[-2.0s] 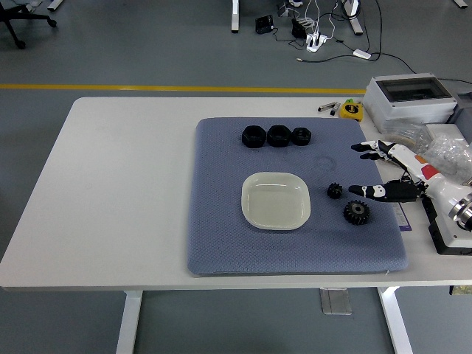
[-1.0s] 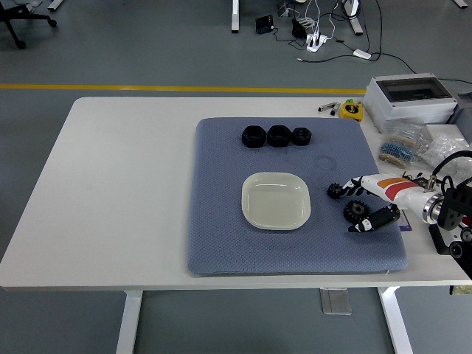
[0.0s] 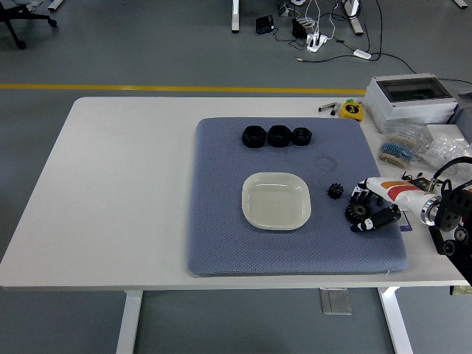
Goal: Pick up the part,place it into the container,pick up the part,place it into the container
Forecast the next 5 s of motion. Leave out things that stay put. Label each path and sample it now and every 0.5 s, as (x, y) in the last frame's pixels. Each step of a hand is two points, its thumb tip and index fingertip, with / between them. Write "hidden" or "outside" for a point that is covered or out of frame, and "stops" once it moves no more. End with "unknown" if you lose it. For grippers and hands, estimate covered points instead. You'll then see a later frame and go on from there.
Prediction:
large black gear: (358, 212) (358, 207) (337, 189) (297, 180) (278, 197) (284, 204) stops
white and black robot hand: (351, 228)/(351, 202) (350, 220)/(352, 198) (328, 202)/(329, 180) (291, 195)/(288, 170) (274, 211)/(267, 185) (281, 214)/(264, 181) (287, 195)/(267, 151) (322, 194)/(314, 160) (333, 202)/(331, 175) (324, 202)/(327, 183) (327, 199)/(331, 185)

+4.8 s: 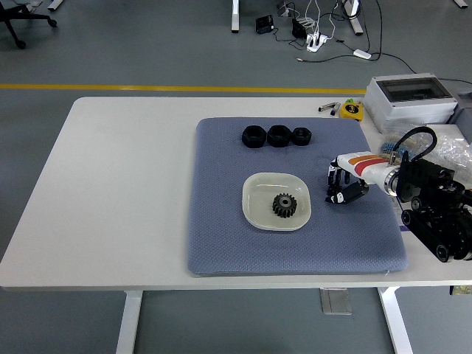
small black gear: (335, 191) (336, 192) (329, 185) (318, 176) (289, 178) (276, 186) (282, 197) (285, 198) stops
white and black robot hand: (326, 199)/(330, 185) (330, 198)/(333, 185) (323, 191)/(325, 179) (312, 183)/(313, 170) (286, 188)/(283, 173) (276, 198)/(268, 181) (285, 209)/(274, 192) (289, 210)/(278, 192) (293, 206)/(282, 189) (296, 205)/(286, 188) (306, 188)/(303, 170)

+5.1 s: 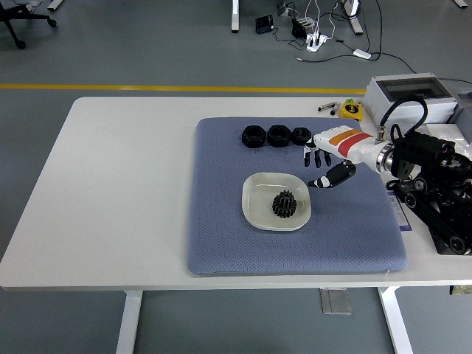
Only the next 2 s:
white and black robot hand: (308, 184)/(307, 165) (308, 136)/(317, 120) (381, 114)/(371, 112) (435, 113)/(410, 119) (451, 131)/(422, 135)

